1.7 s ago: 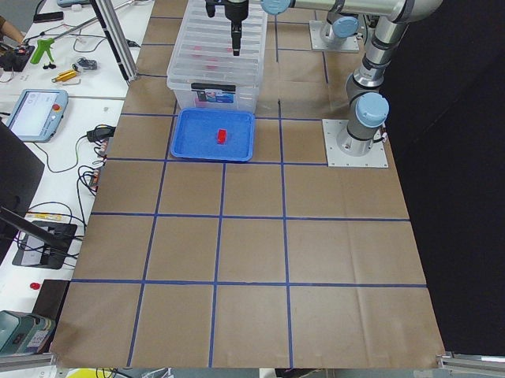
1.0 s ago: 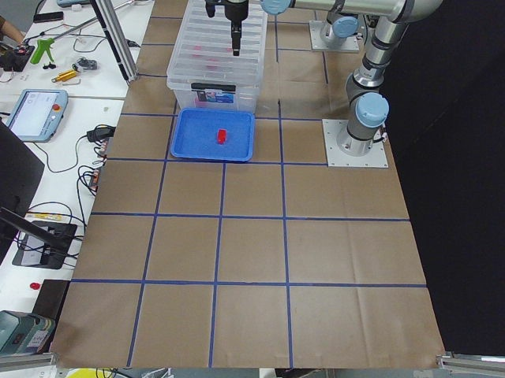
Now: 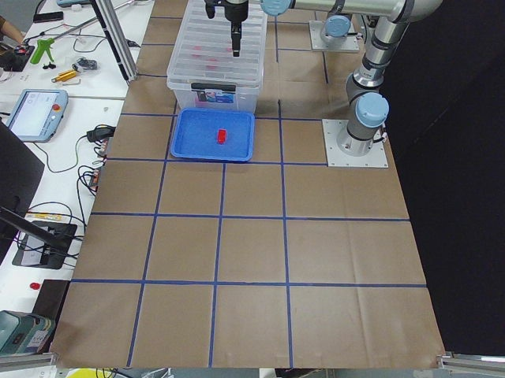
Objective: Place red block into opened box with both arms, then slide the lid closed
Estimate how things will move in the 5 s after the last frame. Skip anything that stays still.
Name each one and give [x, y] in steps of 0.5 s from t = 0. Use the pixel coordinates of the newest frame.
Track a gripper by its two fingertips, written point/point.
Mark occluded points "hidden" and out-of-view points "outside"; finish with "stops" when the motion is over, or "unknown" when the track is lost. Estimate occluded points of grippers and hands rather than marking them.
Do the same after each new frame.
red block: [222, 136] [222, 136] [222, 136] [222, 136] [222, 136] [222, 136] [222, 136] [222, 136] [222, 136] [221, 126] [220, 105]
clear plastic box lid: [220, 35] [220, 34] [221, 33] [222, 29] [224, 22] [226, 14] stops
robot's left gripper: [236, 57]/[237, 41] [236, 57]/[236, 41] [235, 59]/[236, 43] [231, 62]/[236, 46] [226, 70]/[240, 56] [217, 82]/[239, 75] [211, 111]/[233, 108] [212, 128]/[232, 126] [213, 137]/[231, 136] [216, 136]/[224, 136] [214, 116]/[222, 115]
robot's right gripper: outside outside [242, 3]/outside outside outside outside outside outside outside outside outside

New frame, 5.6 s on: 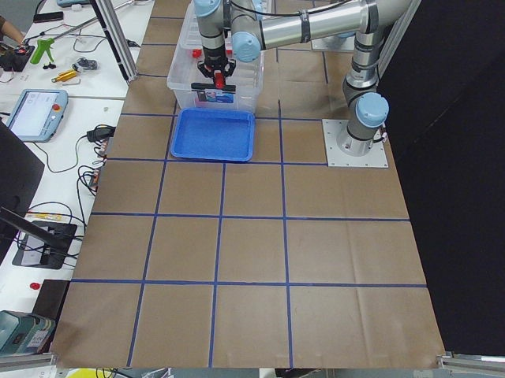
robot's left gripper: [217, 83]/[225, 83] [222, 71]/[230, 71] [224, 82]/[231, 82] [222, 92]/[229, 91] [219, 94]/[230, 93] [216, 79]/[234, 78] [220, 58]/[239, 53] [225, 51]/[239, 39] [231, 57]/[236, 42] [238, 54]/[241, 39] [240, 55]/[243, 40]

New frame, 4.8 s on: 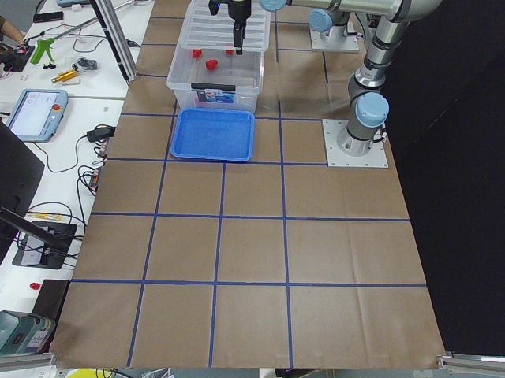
clear plastic box lid: [227, 12] [226, 13] [226, 15] [225, 16] [224, 21] [223, 25] [221, 29] [220, 33] stops

